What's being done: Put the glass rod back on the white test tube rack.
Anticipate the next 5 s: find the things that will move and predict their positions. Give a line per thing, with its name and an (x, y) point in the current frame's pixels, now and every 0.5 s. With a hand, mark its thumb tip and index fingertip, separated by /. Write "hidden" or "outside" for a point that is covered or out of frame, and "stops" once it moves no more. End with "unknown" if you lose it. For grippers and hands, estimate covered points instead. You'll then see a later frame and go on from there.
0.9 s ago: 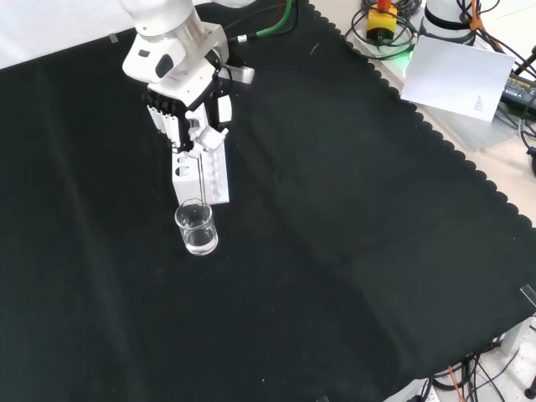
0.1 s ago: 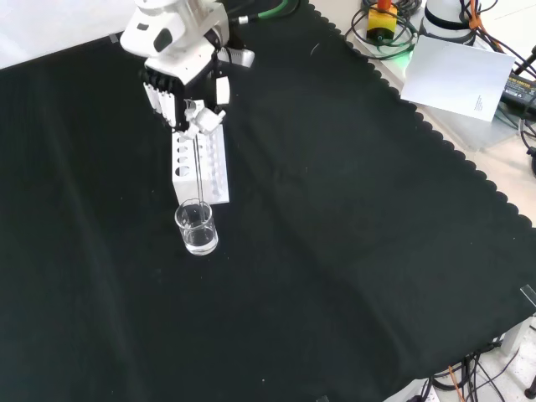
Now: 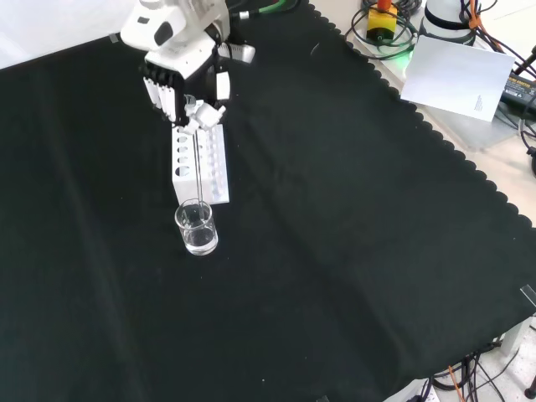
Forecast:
glass rod: (198, 174) (194, 152) (183, 124) (168, 108) (154, 84) (149, 63) (152, 52) (162, 49) (174, 53) (172, 61) (172, 71)
white five-fingered robot hand: (198, 122)/(188, 129) (195, 95)/(184, 102) (183, 68)/(172, 73) (167, 53)/(155, 57) (153, 30)/(140, 33) (148, 10)/(136, 11) (151, 2)/(139, 1) (162, 0)/(150, 0) (174, 3)/(162, 3) (172, 11)/(160, 12) (171, 22)/(159, 23)

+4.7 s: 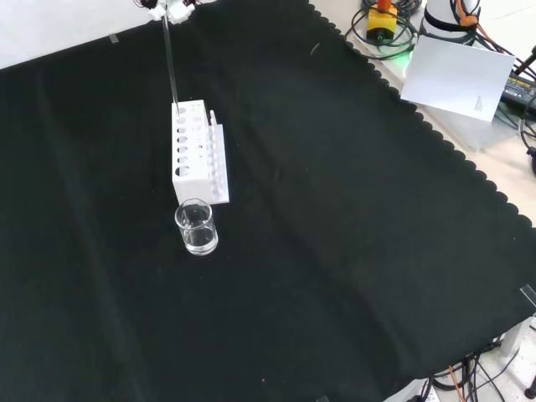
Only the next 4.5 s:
glass rod: (172, 64) (173, 75) (174, 86) (175, 94) (177, 98) (177, 100) stops
white five-fingered robot hand: (171, 14)/(159, 15) (171, 27)/(159, 28) (171, 39)/(159, 41) (171, 49)/(160, 52) (172, 54)/(161, 57) (173, 57)/(162, 60) (174, 57)/(157, 62) (175, 56)/(152, 62) (173, 50)/(149, 56) (171, 43)/(145, 48)

